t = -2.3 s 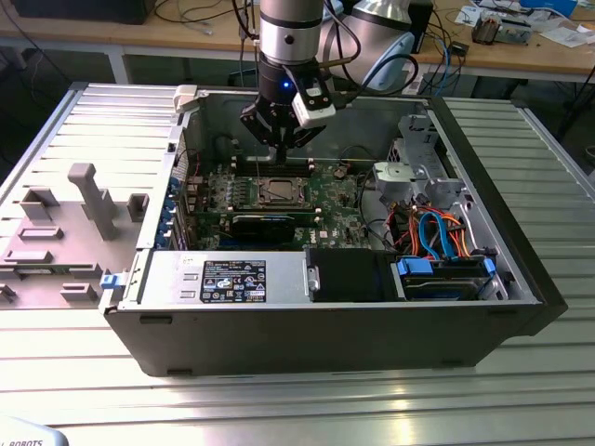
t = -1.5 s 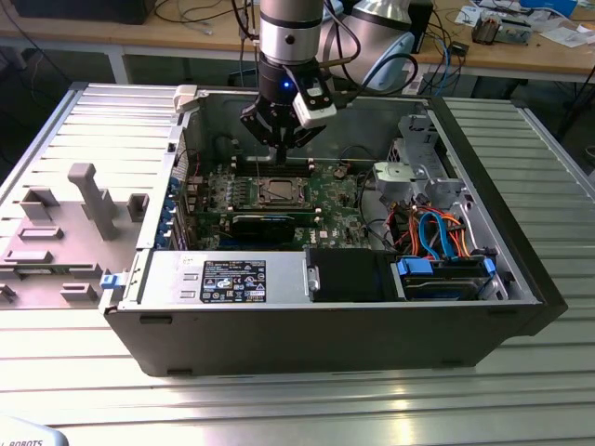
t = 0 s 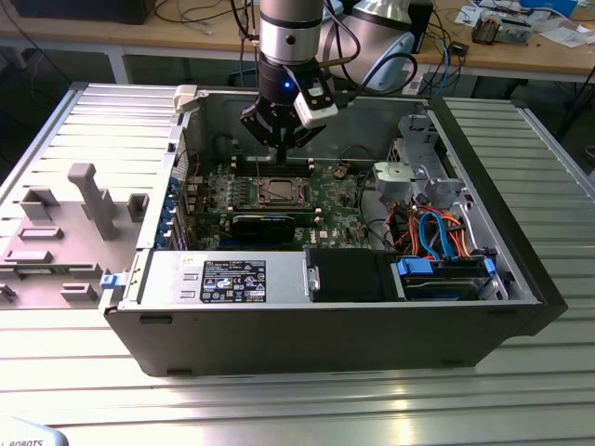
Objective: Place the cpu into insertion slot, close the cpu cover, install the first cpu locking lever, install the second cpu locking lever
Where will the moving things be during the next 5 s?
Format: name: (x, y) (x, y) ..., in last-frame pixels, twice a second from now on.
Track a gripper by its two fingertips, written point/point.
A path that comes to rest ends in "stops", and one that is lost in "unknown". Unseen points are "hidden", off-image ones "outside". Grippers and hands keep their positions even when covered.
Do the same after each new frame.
gripper: (281, 165)/(281, 165) (281, 165)/(281, 165) (281, 165)/(281, 165) (281, 161)/(280, 161) (281, 161)/(280, 161) (281, 161)/(280, 161) (280, 160)/(280, 160) (277, 161)/(277, 161) (271, 161)/(271, 161) (266, 161)/(266, 161) (264, 161)/(263, 161)

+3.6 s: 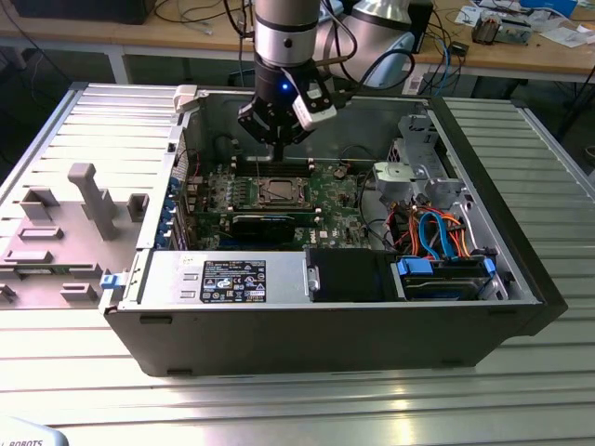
gripper: (277, 161)/(276, 161) (270, 161)/(270, 161) (265, 161)/(265, 161) (264, 161)/(263, 161) (263, 161)/(263, 161) (260, 161)/(260, 161) (259, 161)/(258, 161) (258, 161)/(257, 161) (256, 161)/(256, 161) stops

